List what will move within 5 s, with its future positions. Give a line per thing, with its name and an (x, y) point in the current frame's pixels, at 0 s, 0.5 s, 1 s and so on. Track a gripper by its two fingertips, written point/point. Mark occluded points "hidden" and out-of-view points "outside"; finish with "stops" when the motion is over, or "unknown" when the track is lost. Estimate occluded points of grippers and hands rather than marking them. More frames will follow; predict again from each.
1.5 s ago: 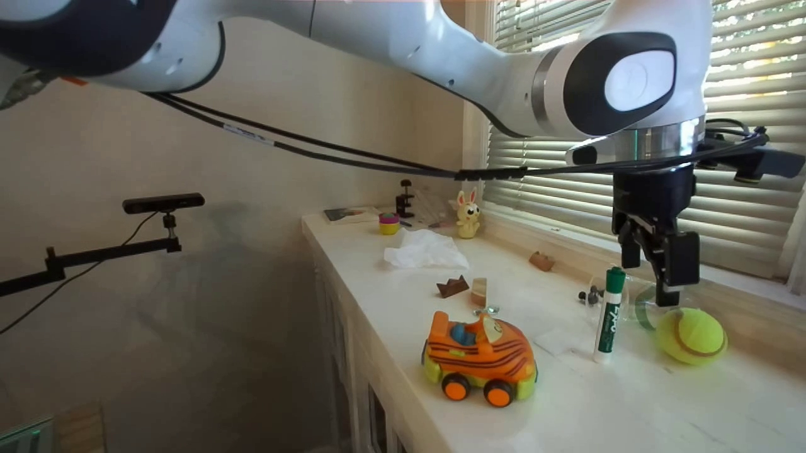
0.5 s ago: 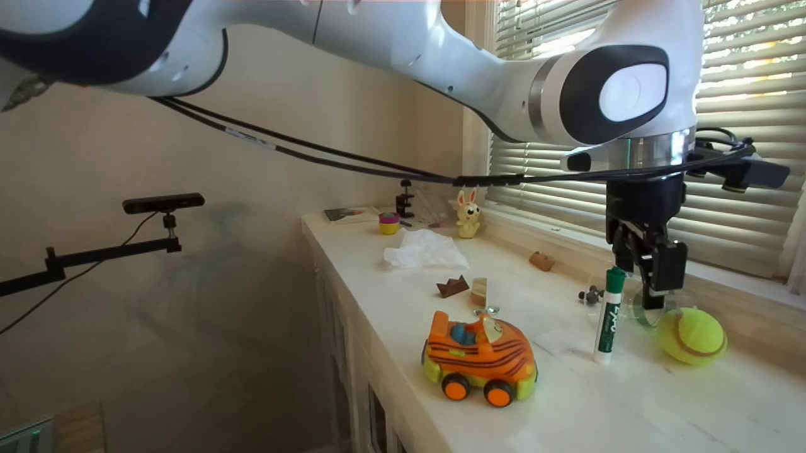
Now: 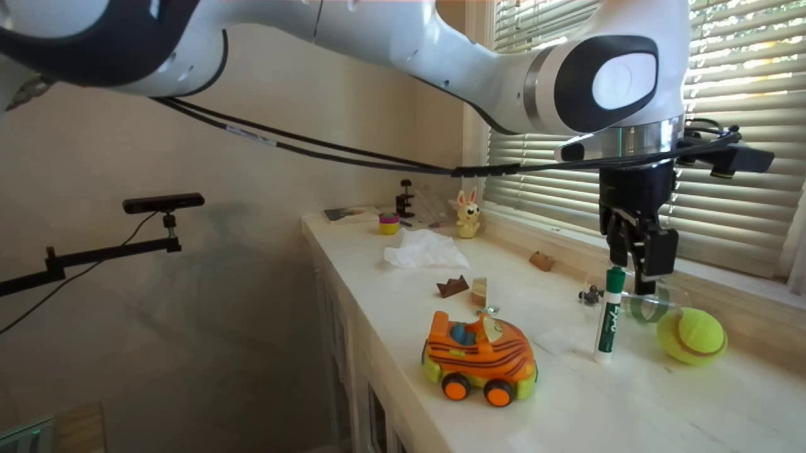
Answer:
clear plastic cup with green band: (636, 298) (635, 299) (634, 299) (628, 294) (614, 281) (588, 269) (561, 261) (533, 258) (520, 262) (519, 267) (518, 270)
gripper: (620, 270)/(644, 295) (614, 271)/(641, 299) (615, 277)/(638, 301) (613, 277)/(635, 296) (596, 265)/(619, 279) (580, 254)/(602, 264) (551, 242)/(570, 249) (523, 242)/(540, 250) (507, 240)/(526, 251) (523, 236)/(545, 249) (541, 245)/(564, 266)

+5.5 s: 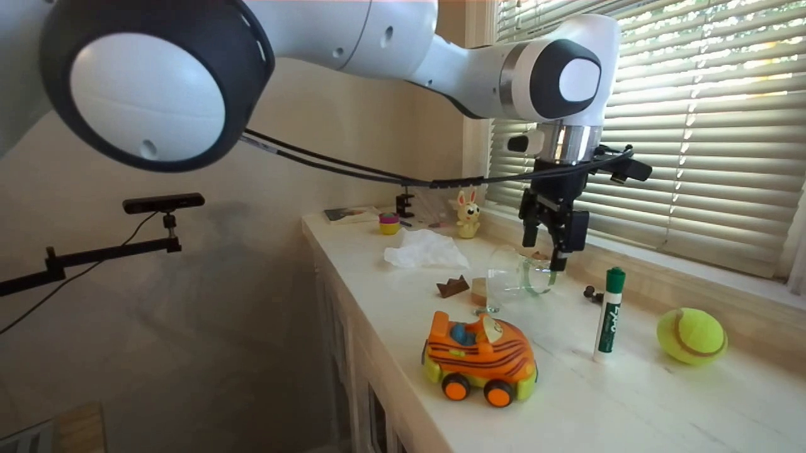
clear plastic cup with green band: (518, 273) (519, 273) (520, 273) (520, 272) (520, 271) (520, 271) (519, 270) (519, 267) (523, 260) (533, 249) (544, 243)
gripper: (531, 250)/(556, 272) (536, 261)/(568, 282) (543, 265)/(577, 287) (544, 263)/(578, 285) (542, 254)/(575, 276) (534, 259)/(565, 282) (534, 264)/(562, 286) (541, 272)/(559, 285) (546, 264)/(565, 277) (554, 251)/(574, 259) (568, 238)/(589, 240)

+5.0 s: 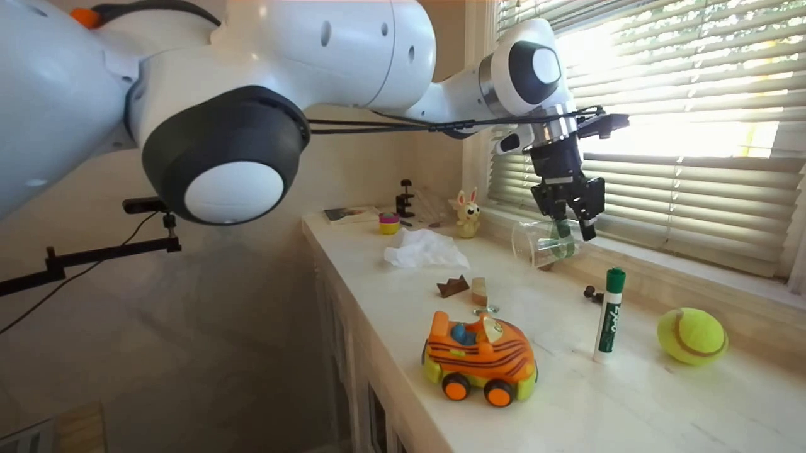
clear plastic cup with green band: (544, 243) (549, 239) (554, 235) (536, 231) (523, 223) (504, 224) (490, 225) (501, 225) (512, 225) (523, 226) (530, 229)
gripper: (568, 238)/(589, 240) (579, 227)/(600, 226) (574, 224)/(593, 224) (552, 224)/(569, 223) (543, 216)/(558, 215) (523, 217)/(536, 216) (508, 229)/(520, 229) (505, 230)/(516, 230) (526, 219)/(539, 214) (547, 218)/(560, 211) (552, 219)/(565, 212)

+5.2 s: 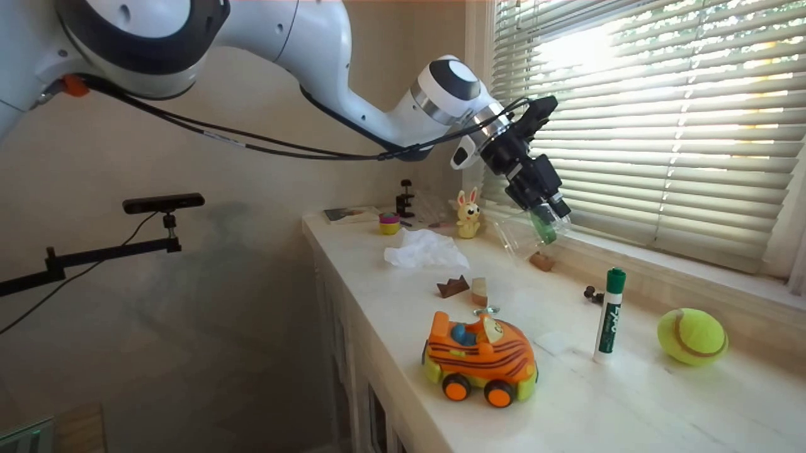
clear plastic cup with green band: (531, 230) (534, 230) (534, 230) (534, 230) (543, 232) (554, 234) (561, 236) (566, 237) stops
gripper: (552, 220)/(565, 213) (555, 218)/(568, 210) (554, 220)/(566, 212) (554, 220)/(566, 212) (555, 220)/(567, 212) (570, 218)/(583, 211) (583, 213)/(595, 207) (587, 215)/(599, 208) (586, 218)/(598, 211) (587, 210)/(598, 202) (583, 218)/(593, 211)

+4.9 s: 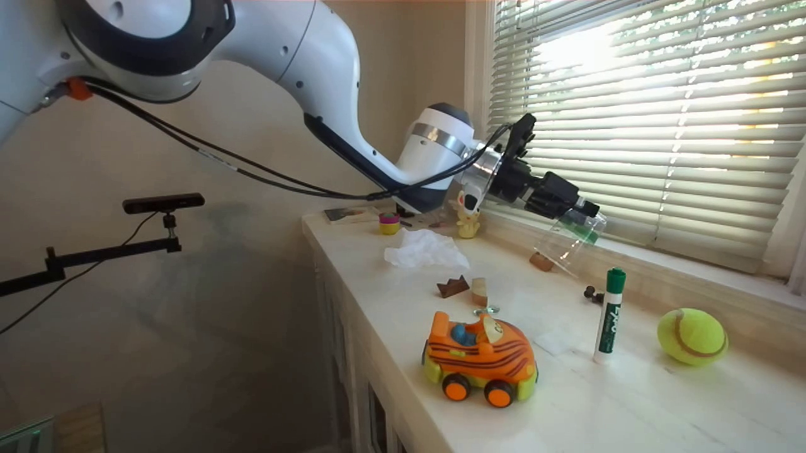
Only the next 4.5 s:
clear plastic cup with green band: (570, 240) (565, 247) (559, 254) (554, 261) stops
gripper: (583, 218)/(593, 211) (582, 217)/(593, 210) (580, 220)/(591, 212) (570, 221)/(587, 207) (560, 216)/(577, 203) (519, 161)/(541, 150) (482, 130)/(507, 128) (479, 134)/(503, 133) (420, 153)/(436, 163) (409, 154)/(424, 157)

